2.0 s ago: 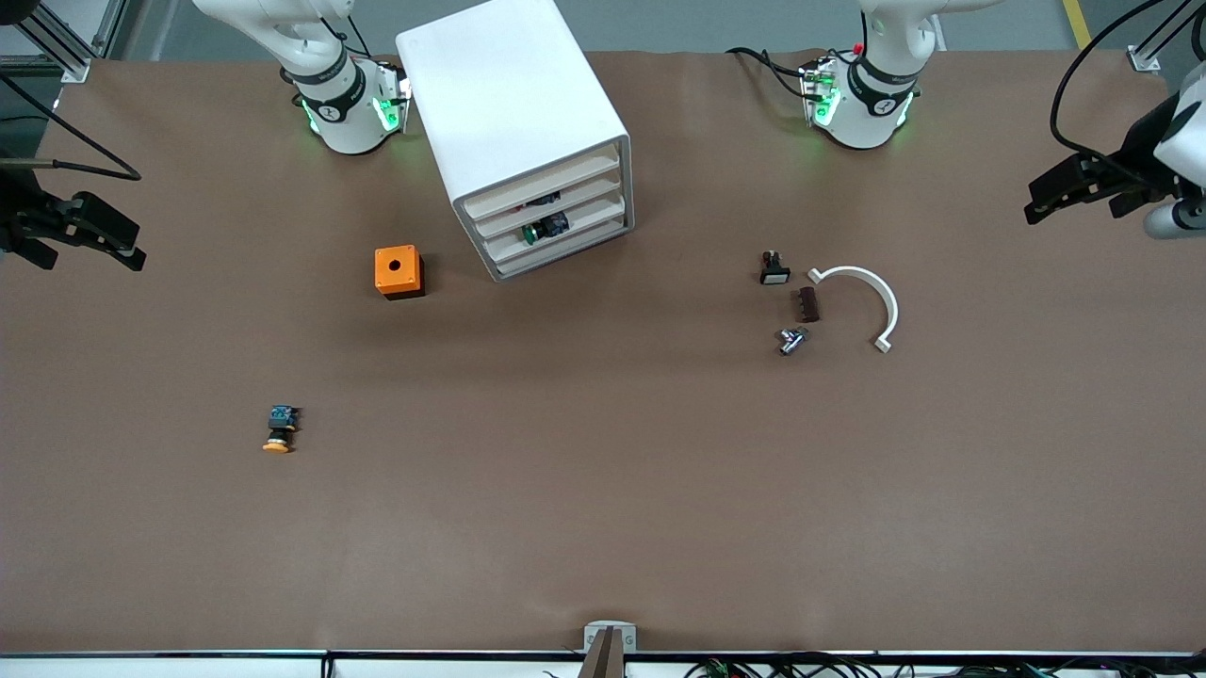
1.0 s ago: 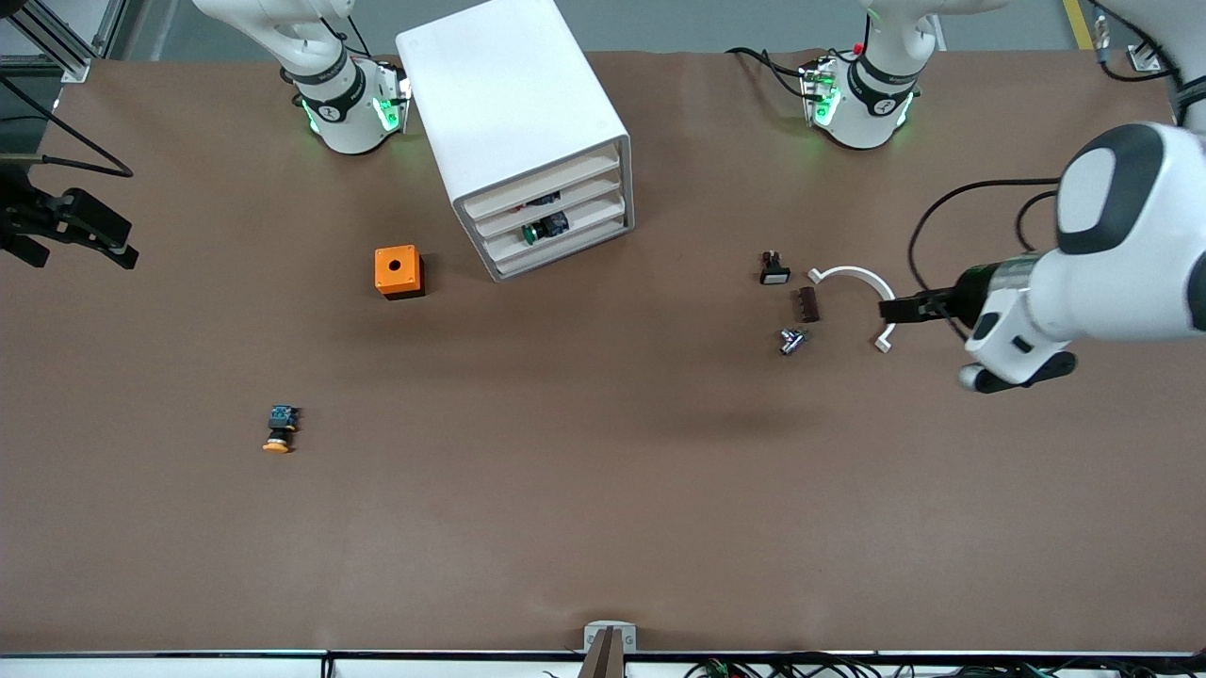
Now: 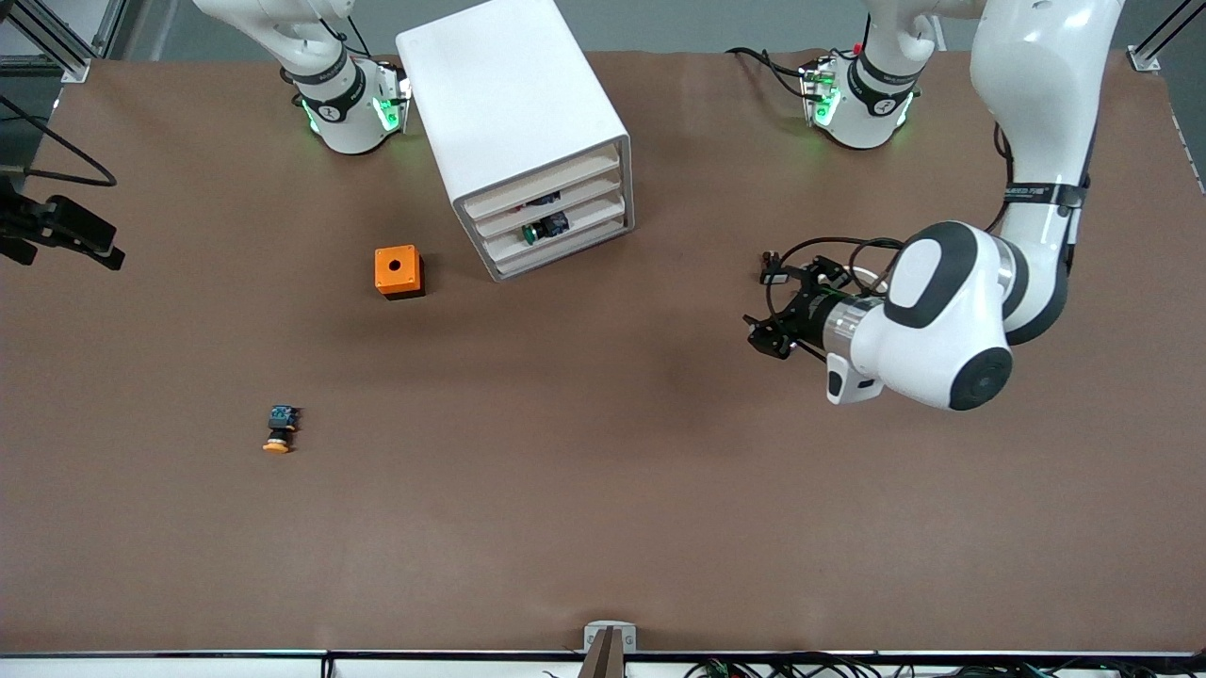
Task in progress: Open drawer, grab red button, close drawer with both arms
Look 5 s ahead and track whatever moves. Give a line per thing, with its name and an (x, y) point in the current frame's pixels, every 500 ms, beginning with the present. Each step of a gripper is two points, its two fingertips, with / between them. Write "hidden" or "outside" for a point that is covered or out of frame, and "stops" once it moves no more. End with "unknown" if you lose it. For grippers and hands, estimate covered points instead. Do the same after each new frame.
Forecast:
white drawer: (520, 145) (520, 145) (520, 145) (520, 145) (520, 145) (520, 145) (545, 202) (557, 230) stops
red button: (537, 194) (537, 194) (537, 194) (537, 194) (537, 194) (537, 194) (558, 243) (570, 273) stops
robot's left gripper: (747, 317)/(784, 271) (678, 296)/(698, 241) (624, 261)/(632, 215) (605, 239)/(601, 213) (585, 210)/(579, 191) (576, 192)/(574, 186) (598, 244)/(596, 239) (615, 290)/(612, 272) (658, 346)/(652, 306) (729, 387)/(724, 339) (772, 395)/(778, 339)
robot's right gripper: (37, 259)/(118, 263) (95, 310)/(165, 314) (179, 326)/(241, 342) (264, 321)/(311, 353) (380, 299)/(415, 346) (427, 304)/(453, 358) (449, 295)/(477, 347) (506, 277)/(531, 330) (544, 261)/(568, 308) (558, 245)/(581, 288) (566, 248)/(584, 282)

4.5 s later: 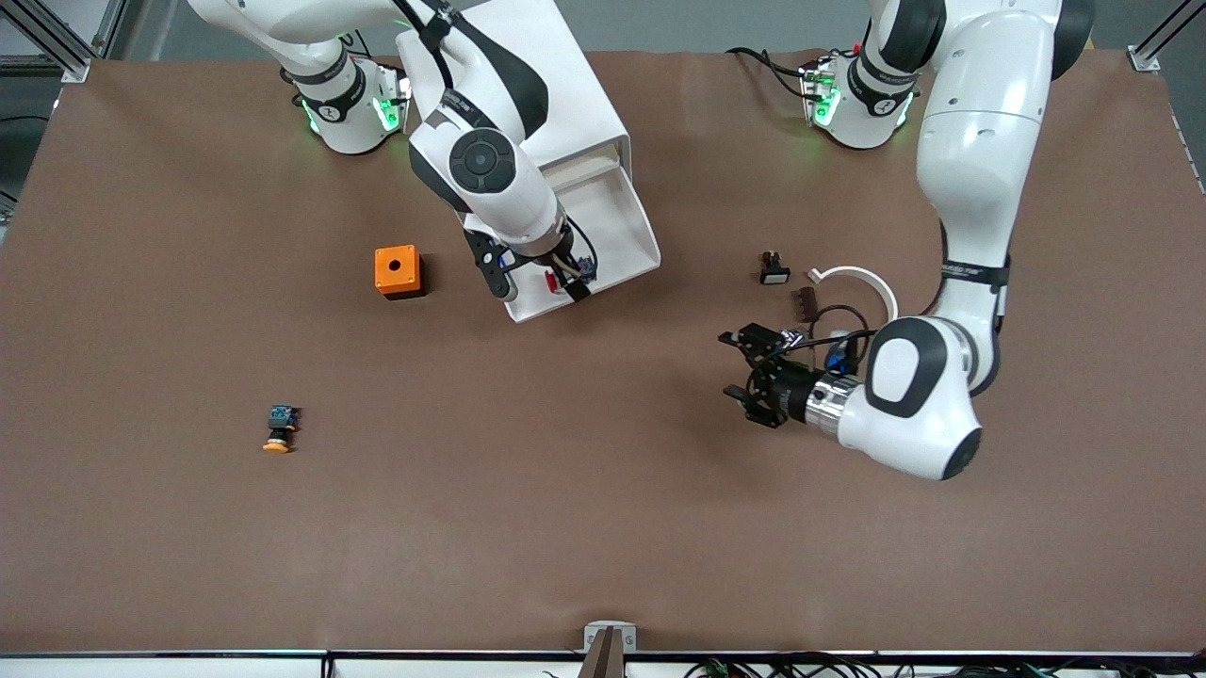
white drawer: (558, 232) (558, 232) (558, 232) (558, 232) (558, 232) (556, 227) (539, 187) (522, 149) stops
red button: (571, 275) (571, 275) (564, 271) (518, 297) (413, 353) (332, 401) (314, 423) (317, 428) stops
robot's left gripper: (725, 385)/(720, 337) (771, 396)/(776, 339) (775, 390)/(805, 341) (748, 390)/(791, 355) (668, 360)/(716, 337) (607, 324)/(656, 308) (564, 273)/(613, 258) (540, 233)/(587, 217) (545, 244)/(591, 225) (671, 368)/(716, 333) (831, 422)/(875, 381)
robot's right gripper: (557, 245)/(581, 289) (565, 247)/(584, 282) (572, 252)/(583, 270) (529, 272)/(546, 288) (410, 336)/(433, 345) (307, 387)/(328, 389) (305, 411)/(324, 411) (307, 416)/(327, 416) (308, 418)/(334, 418) (282, 424)/(328, 422) (196, 399)/(253, 397)

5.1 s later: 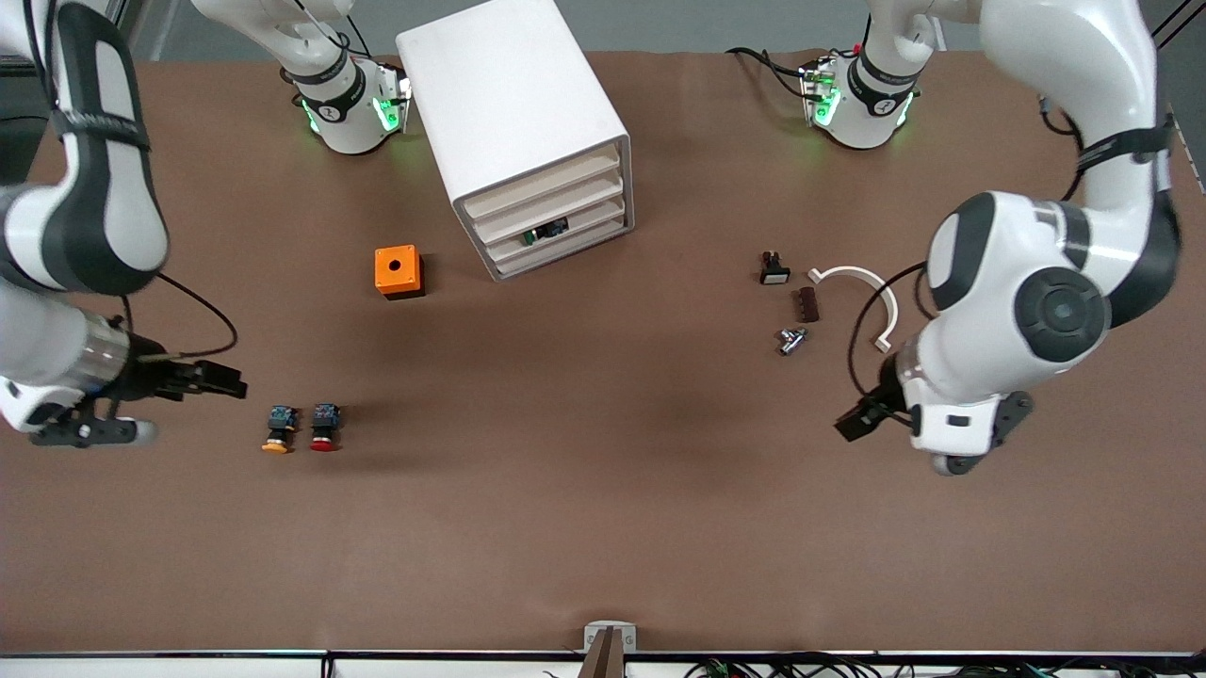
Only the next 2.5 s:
robot's left gripper: (846, 423)/(891, 382) (1004, 351)/(1069, 318) (1081, 275)/(1156, 251) (1054, 246)/(1131, 227) (1008, 230)/(1084, 218) (1011, 226)/(1090, 220)
robot's right gripper: (184, 394)/(242, 392) (94, 311)/(163, 315) (87, 297)/(157, 302) (70, 287)/(143, 293) (58, 284)/(133, 291) (55, 284)/(131, 291)

